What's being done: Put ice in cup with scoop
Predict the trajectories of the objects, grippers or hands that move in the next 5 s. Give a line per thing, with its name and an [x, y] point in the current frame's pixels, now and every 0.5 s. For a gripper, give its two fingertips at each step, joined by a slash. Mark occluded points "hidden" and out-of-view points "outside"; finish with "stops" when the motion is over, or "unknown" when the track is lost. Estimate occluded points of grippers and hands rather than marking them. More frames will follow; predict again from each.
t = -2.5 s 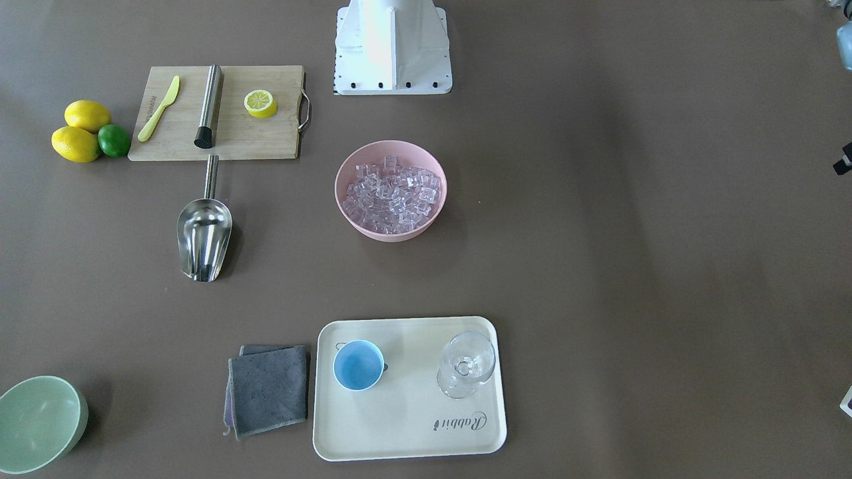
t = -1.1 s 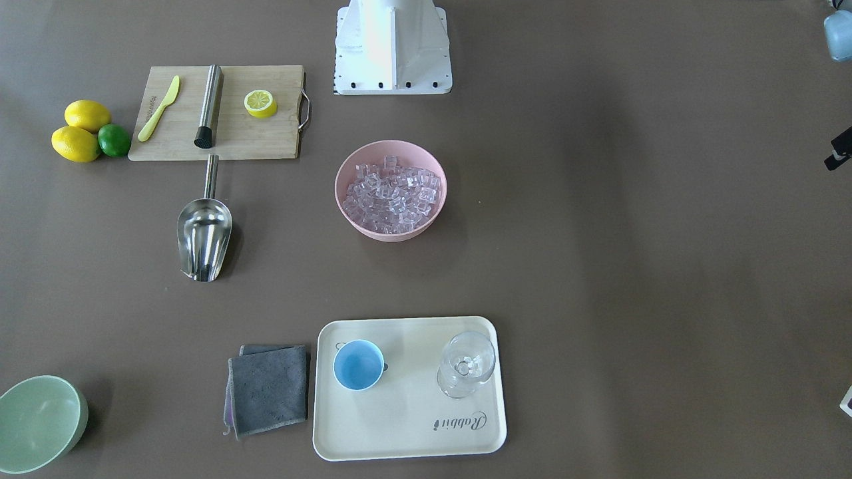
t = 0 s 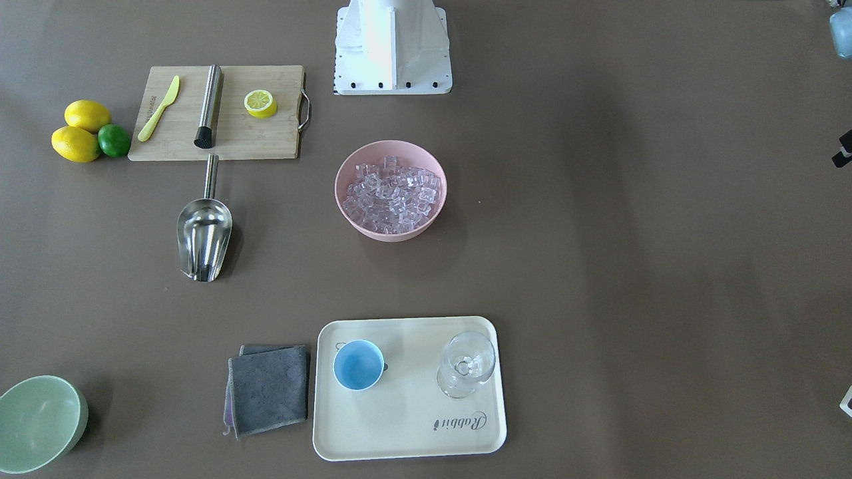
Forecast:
robot's left gripper: outside/[831, 162] outside/[831, 160] outside/[830, 159] outside/[830, 159] outside/[830, 159] outside/[829, 159] outside/[821, 159] [826, 167]/[777, 157] [750, 182]/[704, 156] [656, 187]/[621, 151] [615, 185]/[584, 149]
robot's right gripper: outside outside [89, 169]/[31, 176] [183, 156]/[130, 162] [215, 158]/[166, 161] [222, 173]/[175, 173] [227, 176]/[185, 175] [228, 176]/[197, 176] [228, 177]/[199, 176] [229, 178]/[202, 178] [222, 178]/[211, 178]

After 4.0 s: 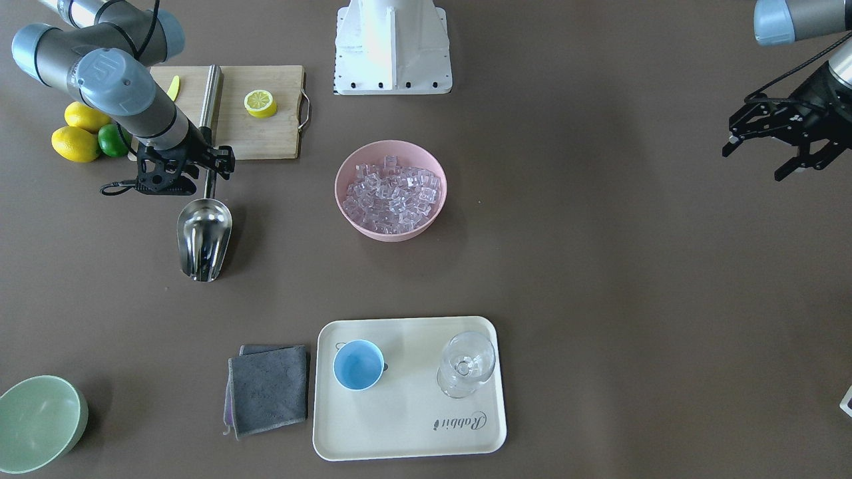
metal scoop: [205, 229] [205, 229] [205, 229] [204, 225] [189, 215] [136, 199] [149, 187] [168, 174] [211, 141] [252, 126] [293, 116]
robot's left gripper: [751, 182]/[705, 157] [657, 186]/[623, 151] [615, 185]/[584, 149] [608, 182]/[579, 145] [558, 196]/[535, 154] [514, 190]/[495, 147] [502, 190]/[485, 148] [495, 199]/[477, 158] [482, 201]/[464, 160] [473, 203]/[455, 163] [471, 209]/[456, 170]
robot's right gripper: [228, 177]/[199, 176] [229, 178]/[202, 178] [222, 178]/[211, 178] [220, 176]/[210, 176] [208, 152]/[197, 153] [156, 144]/[143, 146] [134, 140]/[121, 143] [162, 112]/[150, 117] [193, 73]/[180, 78] [231, 60]/[220, 65] [263, 55]/[253, 61]

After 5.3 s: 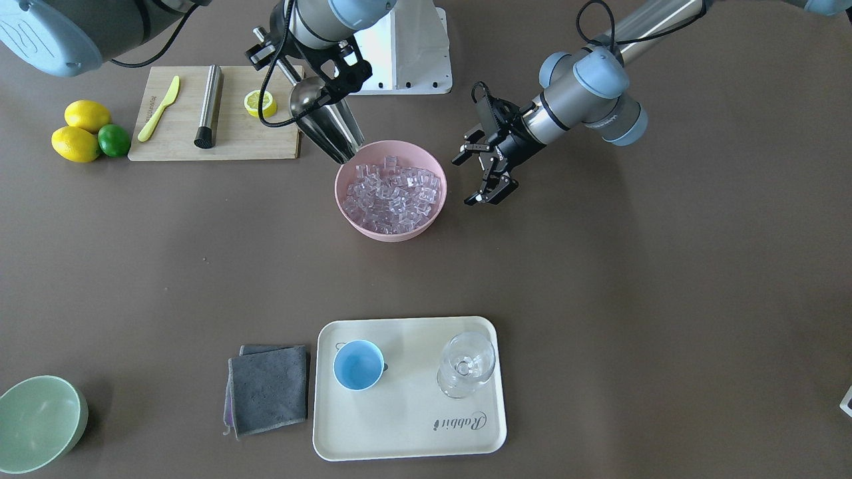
metal scoop: [319, 110] [318, 114] [322, 121] [330, 128] [336, 136] [340, 143] [351, 154] [355, 161] [351, 164] stops
robot's left gripper: [462, 207]/[450, 169] [450, 197]/[439, 161] [449, 197]/[438, 160] [449, 197]/[438, 160] [450, 198]/[438, 162] [450, 198]/[436, 161] [450, 197]/[435, 160] [448, 197]/[432, 161] stops
robot's right gripper: [272, 49]/[263, 55] [275, 53]/[266, 59] [272, 64]/[264, 72] [285, 73]/[277, 81] [289, 85]/[282, 92] [296, 98]/[289, 105] [304, 113]/[298, 121] [309, 127]/[304, 135] [308, 139]/[303, 146] [296, 138]/[291, 146] [293, 146]/[288, 154]

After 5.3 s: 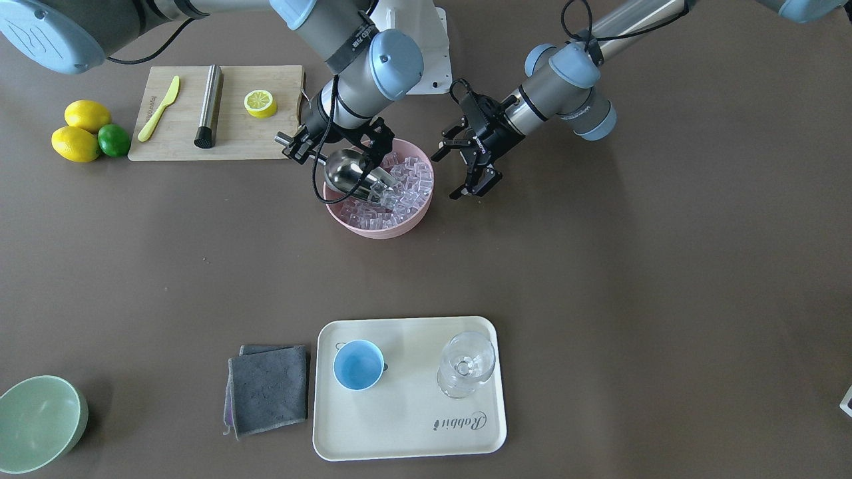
metal scoop: [350, 172] [351, 170] [353, 168] [354, 166] [358, 159] [362, 151] [355, 155] [329, 174] [294, 205] [296, 214] [299, 223]
clear ice cubes: [387, 193] [387, 188] [387, 184] [388, 179] [390, 171] [392, 162] [373, 165] [336, 183] [299, 213] [301, 221] [303, 230]
robot's left gripper: [449, 203]/[431, 168] [449, 204]/[430, 169] [453, 207]/[435, 170] [456, 208]/[439, 170] [456, 208]/[439, 170] [457, 207]/[439, 170] [458, 207]/[441, 170] [469, 210]/[452, 171] [480, 212]/[464, 173] [512, 217]/[495, 177] [537, 223]/[518, 182]
robot's right gripper: [294, 150]/[289, 158] [295, 153]/[290, 161] [292, 152]/[288, 160] [293, 154]/[289, 162] [301, 147]/[296, 155] [303, 141]/[299, 149] [300, 147]/[294, 155] [288, 154]/[280, 162] [279, 162]/[267, 164] [286, 152]/[275, 153] [301, 156]/[290, 157]

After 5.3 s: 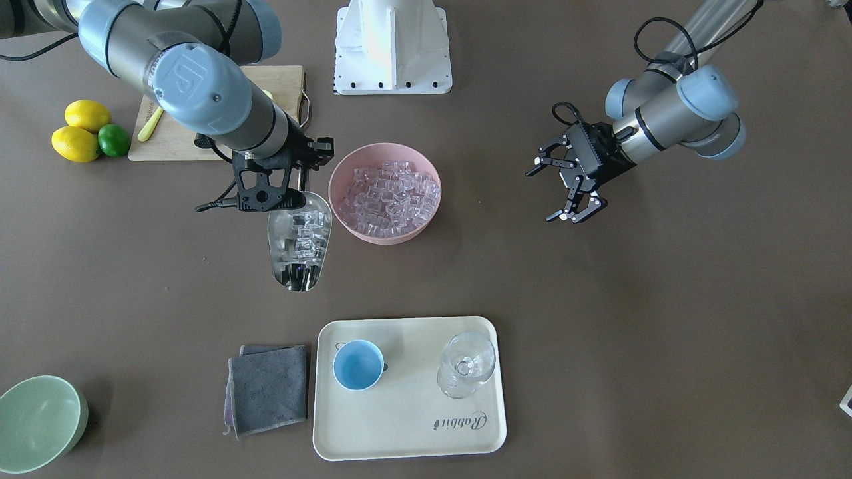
metal scoop: [301, 229] [322, 247] [344, 265] [360, 277] [364, 279] [364, 280] [360, 280] [357, 280] [356, 280] [349, 279] [337, 279]
clear ice cubes: [305, 236] [324, 258] [344, 281] [358, 299] [363, 311] [363, 319] [358, 325] [357, 333] [357, 342] [357, 352] [359, 363]
robot's left gripper: [588, 225]/[566, 183] [702, 256]/[674, 215] [769, 252]/[735, 211] [838, 223]/[792, 187] outside/[842, 174] outside outside outside outside stops
robot's right gripper: [325, 170]/[313, 171] [368, 184]/[356, 184] [377, 190]/[365, 190] [382, 198]/[370, 198] [390, 199]/[378, 198] [388, 199]/[376, 199] [383, 200]/[371, 199] stops

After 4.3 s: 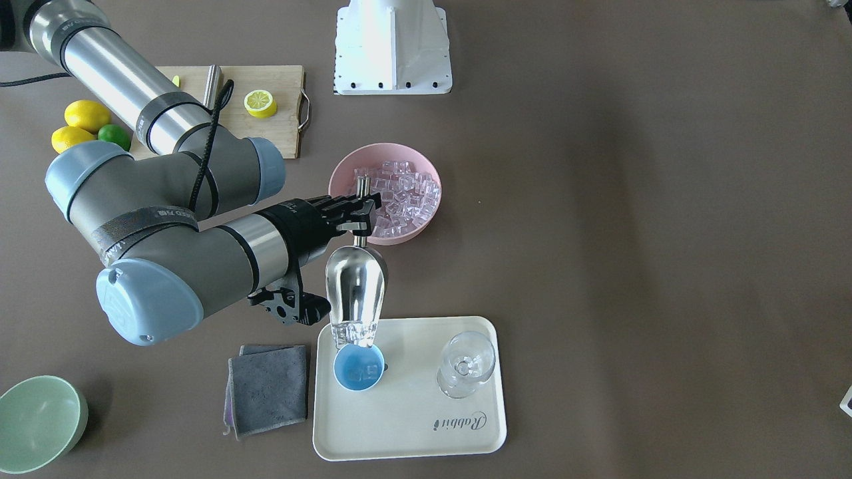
metal scoop: [355, 279] [343, 279] [330, 278] [290, 256] [246, 231] [232, 225] [218, 218] [209, 214] stops
clear ice cubes: [357, 347] [358, 358] [359, 369] stops
robot's right gripper: [379, 198]/[368, 196] [379, 196]/[368, 195] [371, 194]/[360, 194] [316, 201]/[305, 202] [273, 178]/[263, 180] [254, 157]/[244, 158] [232, 161]/[222, 161] [224, 160]/[213, 160] [223, 159]/[213, 159] [223, 160]/[212, 161] [234, 159]/[198, 162]

